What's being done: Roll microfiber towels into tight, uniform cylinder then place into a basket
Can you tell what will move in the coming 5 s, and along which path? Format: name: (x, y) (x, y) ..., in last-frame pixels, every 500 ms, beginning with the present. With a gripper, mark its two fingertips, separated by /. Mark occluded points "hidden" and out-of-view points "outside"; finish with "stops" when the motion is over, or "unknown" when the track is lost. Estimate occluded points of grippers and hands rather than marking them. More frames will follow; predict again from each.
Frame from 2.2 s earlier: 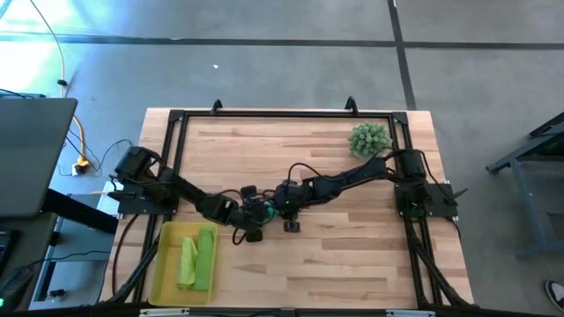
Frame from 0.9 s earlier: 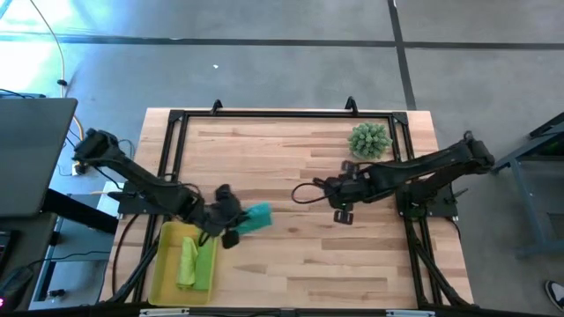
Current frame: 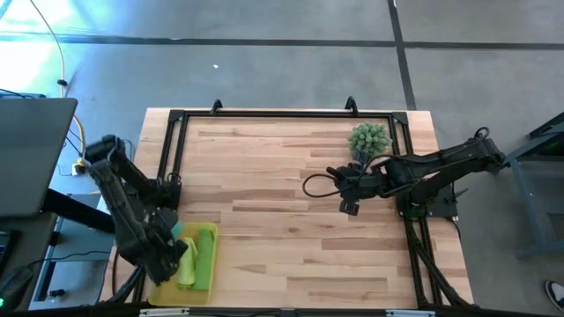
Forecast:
rolled teal towel: (170, 237) (168, 248) (173, 261) (175, 266) stops
robot's left gripper: (161, 234)/(162, 234) (168, 248)/(168, 248) (175, 263)/(176, 264) (178, 263)/(184, 266) (181, 264)/(188, 270) (221, 246)/(226, 254) (223, 226)/(225, 232) (213, 212)/(215, 218) (213, 213)/(215, 219) (236, 222)/(237, 227) (277, 215)/(277, 220)
robot's right gripper: (337, 185)/(340, 176) (336, 186)/(339, 176) (337, 189)/(339, 179) (337, 189)/(339, 179) (340, 191)/(342, 182) (354, 185)/(356, 175) (361, 191)/(364, 182) (355, 209)/(355, 200) stops

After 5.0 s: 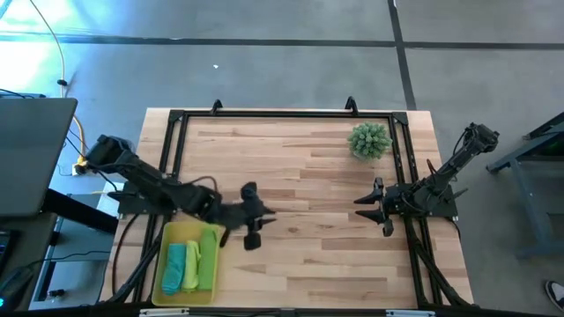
robot's left gripper: (277, 215)/(277, 220) (250, 174)/(252, 178) (233, 165)/(234, 169) (225, 164)/(227, 168) (218, 158)/(220, 161) stops
robot's right gripper: (355, 212)/(354, 203) (354, 213)/(353, 204) (354, 213)/(353, 204) (354, 213)/(353, 204) (354, 213)/(353, 204) (356, 209)/(355, 200) (353, 177)/(355, 170) (361, 148)/(366, 144) (378, 130)/(385, 129) (386, 126)/(393, 126) (386, 126)/(393, 126)

